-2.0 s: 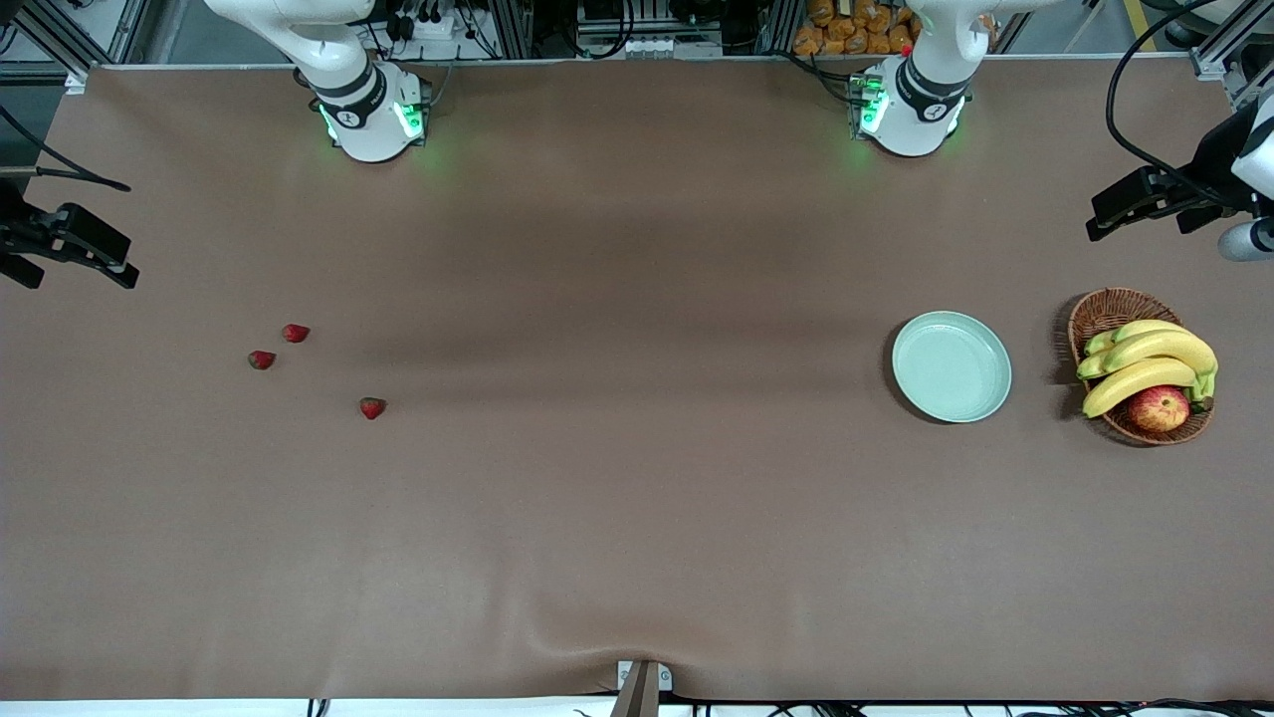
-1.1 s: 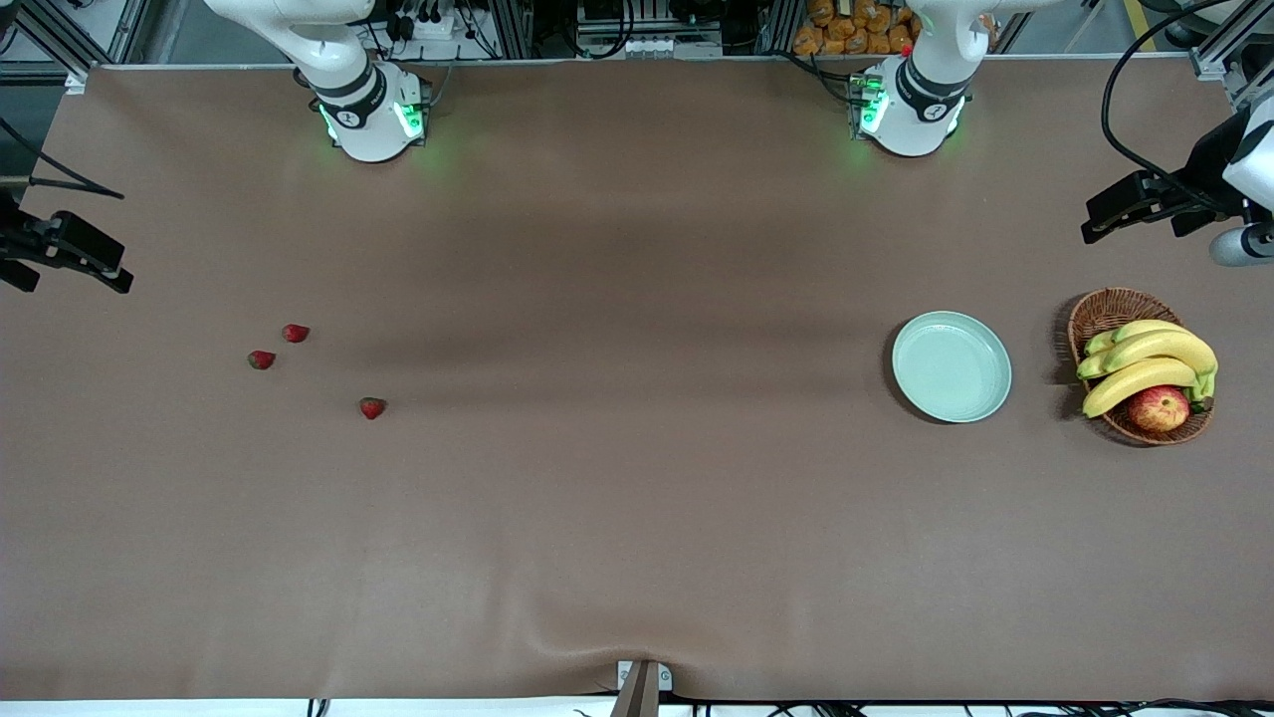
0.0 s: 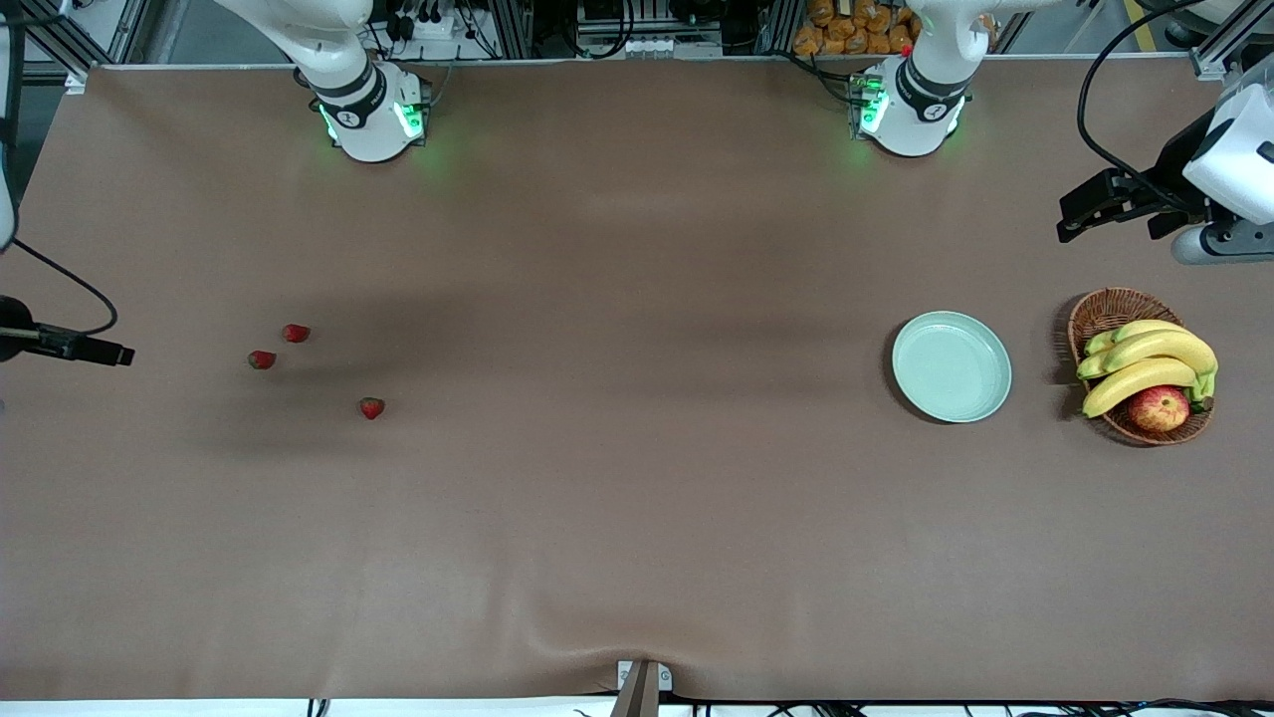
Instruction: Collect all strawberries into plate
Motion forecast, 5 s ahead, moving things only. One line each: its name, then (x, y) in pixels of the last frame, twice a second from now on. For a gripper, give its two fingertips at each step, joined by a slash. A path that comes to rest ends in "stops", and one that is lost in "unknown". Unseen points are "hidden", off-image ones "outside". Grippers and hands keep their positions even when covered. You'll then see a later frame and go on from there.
red strawberry: (261, 361) (261, 361) (261, 361) (261, 361) (261, 361) (259, 361) (246, 362) (243, 370) (320, 385) (468, 398) (596, 396)
robot's left gripper: (1062, 237)/(1146, 232) (1068, 237)/(1151, 233) (1068, 246)/(1151, 241) (1065, 250)/(1148, 245) (1065, 250)/(1148, 245) (1066, 250)/(1148, 245) (1073, 253)/(1154, 246) (1067, 260)/(1146, 253) (1052, 280)/(1128, 274) (1044, 293)/(1119, 286) (1014, 327)/(1083, 321)
robot's right gripper: (67, 343)/(130, 357) (132, 347)/(182, 366) (185, 347)/(226, 364) (224, 348)/(256, 362) (239, 349)/(266, 361) (251, 353)/(264, 359) (233, 357)/(246, 363) (214, 363)/(229, 369) (304, 376)/(319, 385) (450, 391)/(462, 404) (618, 396)/(627, 409)

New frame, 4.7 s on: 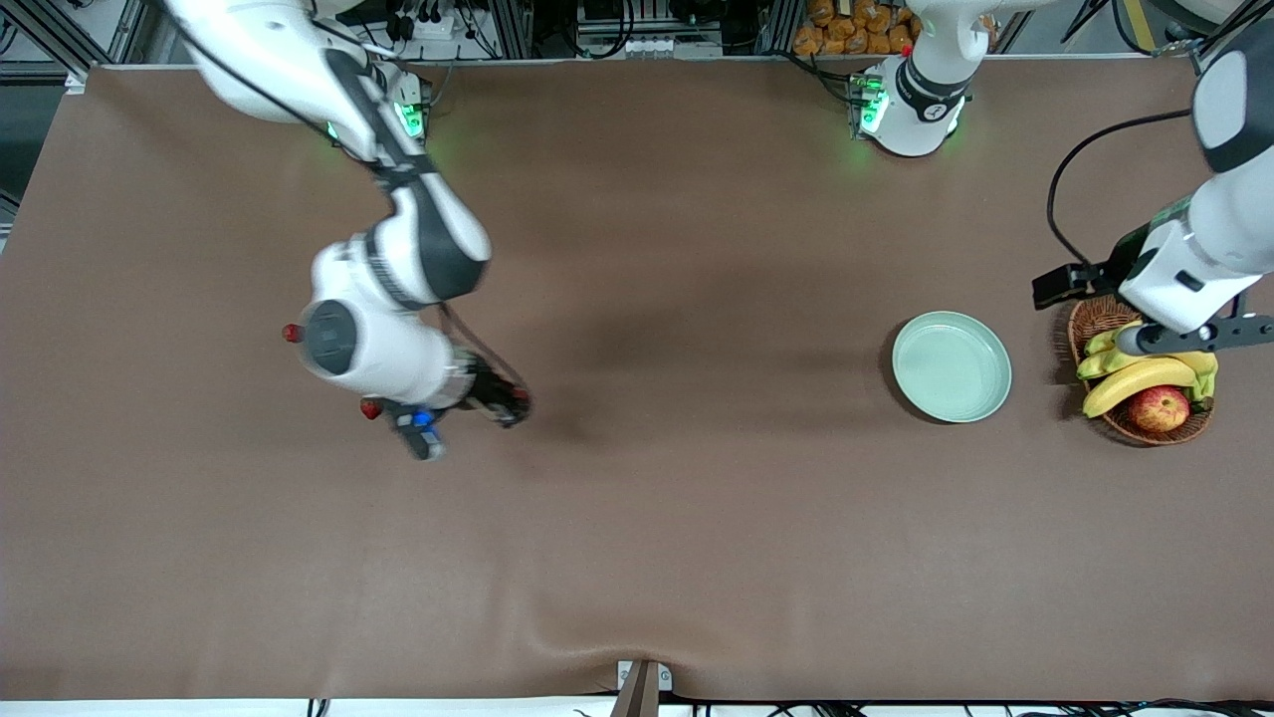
red strawberry: (522, 402) (638, 392) (688, 387) (697, 385) (699, 388) (699, 388) hidden hidden hidden hidden hidden
robot's left gripper: (1038, 304)/(1112, 297) (1007, 333)/(1074, 327) (981, 352)/(1045, 345) (908, 373)/(967, 361) (829, 389)/(883, 367) (749, 392)/(803, 377) (698, 400)/(749, 392) (686, 406)/(733, 399) (679, 399)/(719, 392) (683, 398)/(716, 393) (684, 393)/(702, 391)
robot's right gripper: (514, 391)/(524, 405) (656, 393)/(664, 406) (708, 355)/(716, 367) (689, 349)/(712, 380) (587, 372)/(625, 408) (432, 397)/(481, 419) (332, 397)/(386, 409) (310, 400)/(359, 408) (318, 407)/(362, 415) (344, 406)/(384, 413) (363, 405)/(381, 408)

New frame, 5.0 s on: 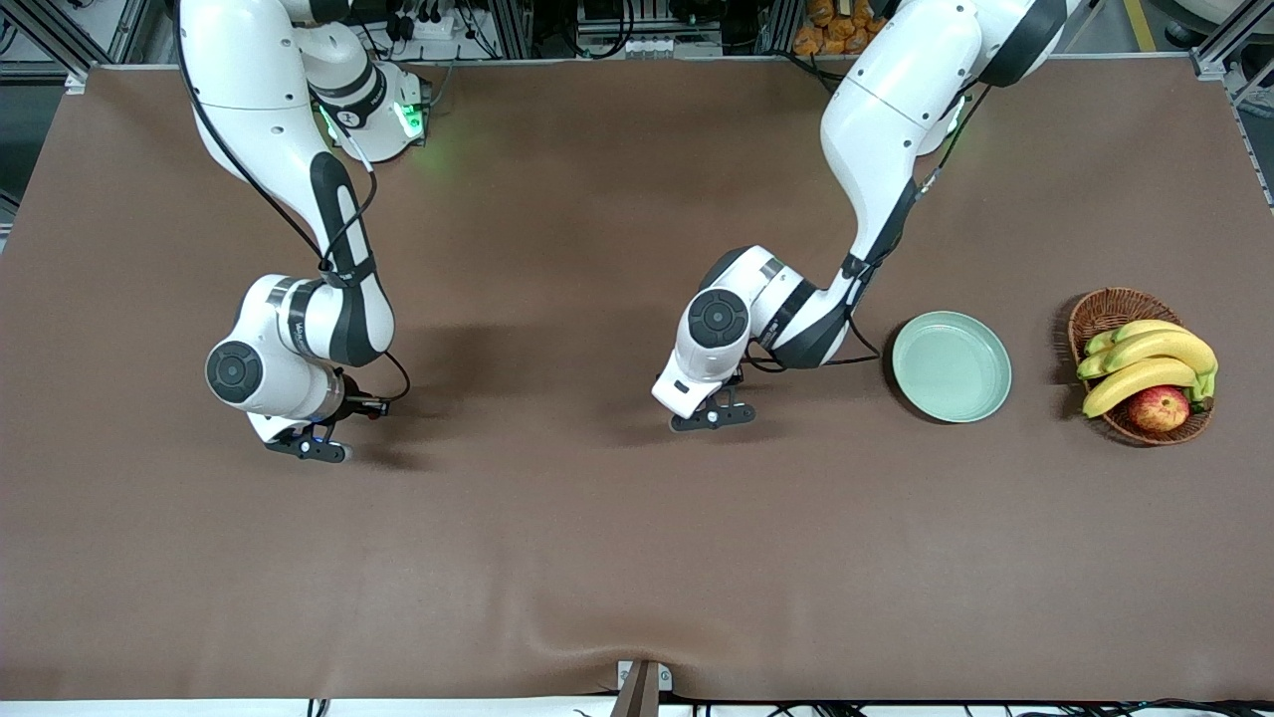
red strawberry: (372, 408) hidden hidden hidden hidden (699, 392) (716, 381) (737, 369) hidden hidden hidden
robot's left gripper: (684, 393)/(703, 391) (728, 407)/(745, 402) (869, 398)/(888, 391) (925, 398)/(943, 393) (935, 389)/(955, 385) (935, 394)/(991, 384) (893, 390)/(953, 383) (826, 385)/(884, 376) (768, 376)/(821, 361) (721, 377)/(769, 361) (723, 379)/(760, 367)
robot's right gripper: (363, 405)/(381, 408) (366, 406)/(382, 409) (370, 419)/(386, 423) (461, 422)/(475, 431) (592, 414)/(604, 426) (682, 391)/(693, 402) (701, 372)/(715, 387) (692, 368)/(723, 401) (615, 399)/(647, 438) (448, 426)/(488, 463) (288, 396)/(341, 407)

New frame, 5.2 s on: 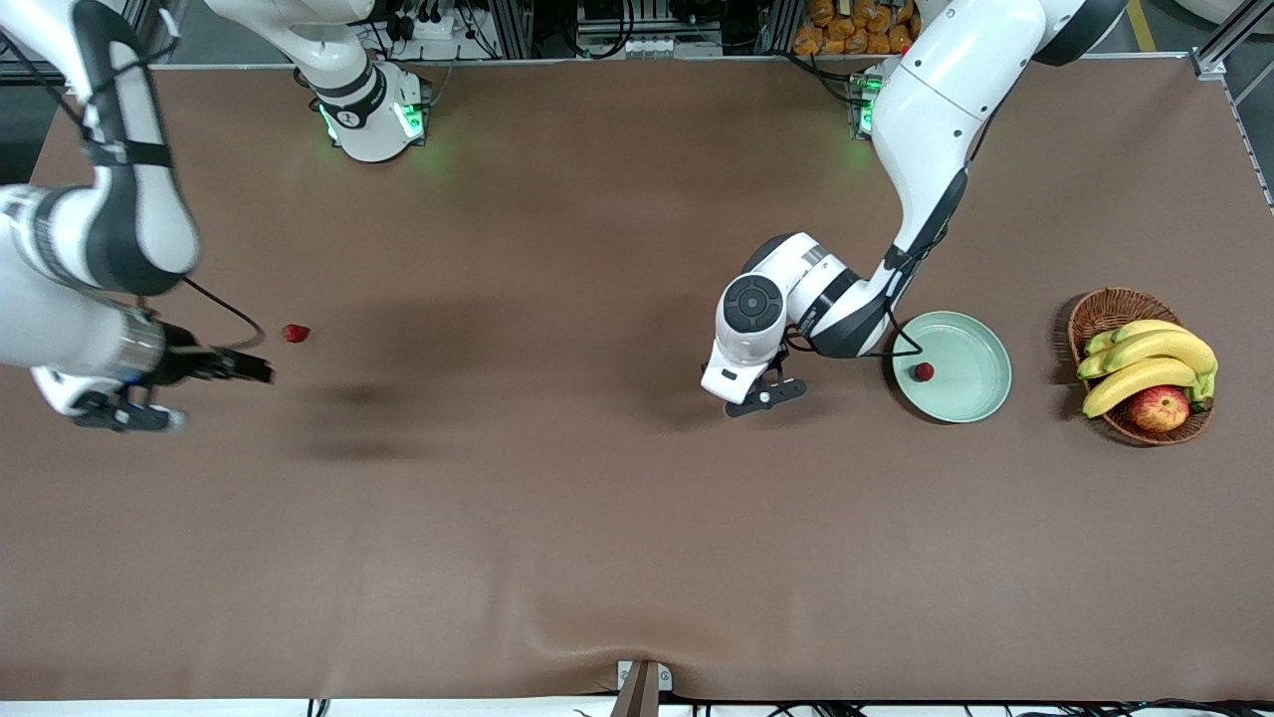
red strawberry: (295, 333) (295, 333) (295, 333) (295, 333) (292, 335) (293, 348) (358, 389) (500, 407) (633, 396) (700, 381) (713, 377)
robot's left gripper: (729, 378)/(754, 370) (732, 376)/(749, 371) (756, 389)/(773, 383) (858, 402)/(877, 395) (953, 396)/(973, 392) (964, 390)/(989, 388) (968, 408)/(1029, 403) (980, 422)/(1048, 415) (943, 414)/(1010, 410) (921, 412)/(987, 410) (891, 409)/(954, 407)
robot's right gripper: (210, 372)/(266, 374) (196, 341)/(251, 341) (240, 330)/(290, 331) (253, 332)/(294, 333) (277, 330)/(302, 331) (285, 341)/(301, 342) (351, 386)/(367, 389) (501, 401)/(515, 409) (640, 388)/(652, 398) (707, 369)/(718, 380) (690, 371)/(721, 401)

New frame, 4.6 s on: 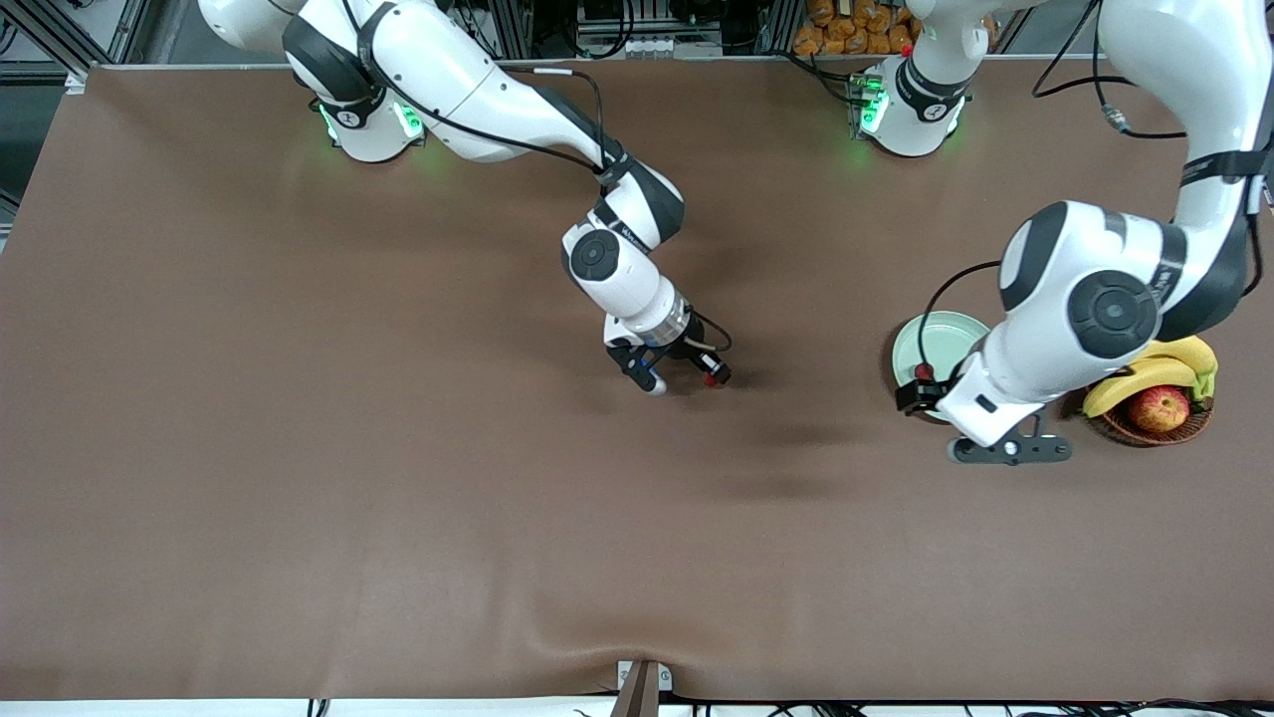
robot's left gripper: (909, 411)/(975, 410) (884, 408)/(947, 406) (794, 391)/(852, 382) (741, 382)/(796, 381) (689, 371)/(740, 385) (689, 375)/(728, 393) (691, 368)/(725, 385) (696, 370)/(721, 383) (708, 378)/(725, 386) (818, 397)/(838, 404) (920, 391)/(939, 398)
robot's right gripper: (711, 366)/(726, 379) (675, 379)/(707, 411) (568, 409)/(604, 449) (411, 408)/(457, 442) (198, 367)/(258, 387) (106, 270)/(175, 284) (85, 269)/(162, 284) (81, 263)/(158, 273) stops

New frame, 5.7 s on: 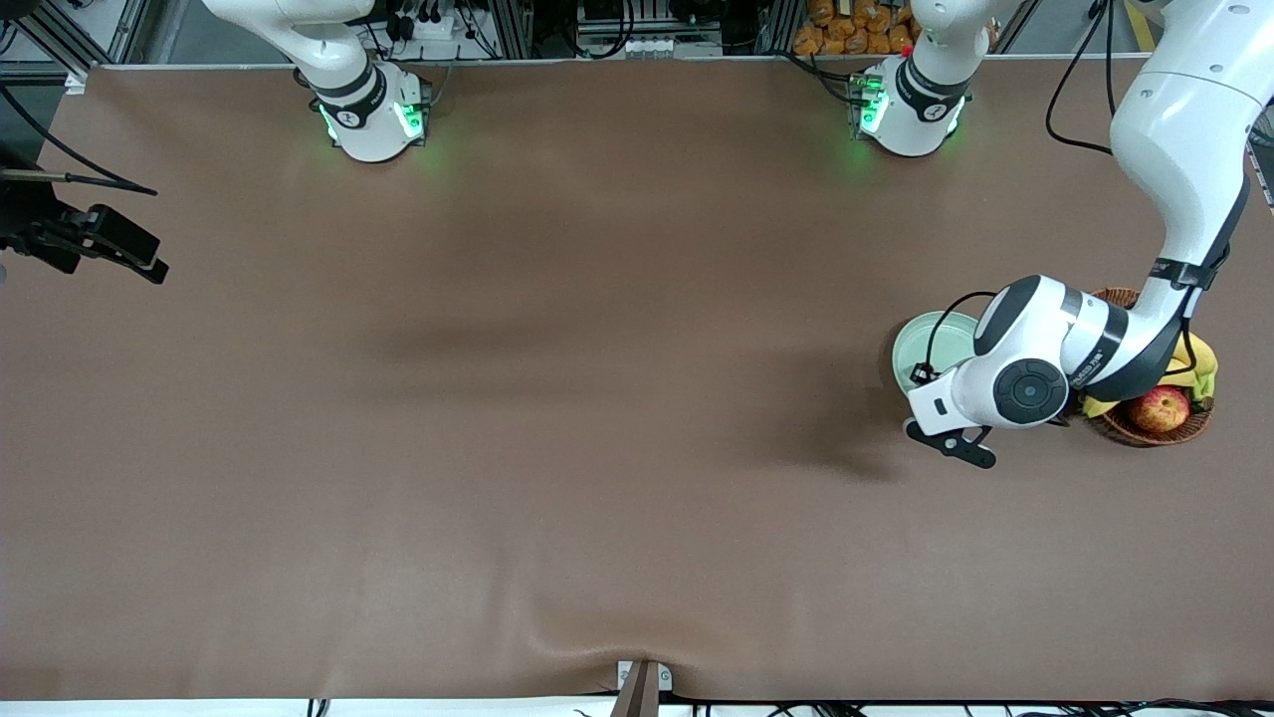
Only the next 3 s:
robot's left gripper: (932, 385)/(953, 393) (933, 403)/(989, 422) (978, 423)/(1048, 437) (1024, 390)/(1104, 398) (1056, 354)/(1142, 355) (1072, 298)/(1160, 293) (1076, 244)/(1159, 238)

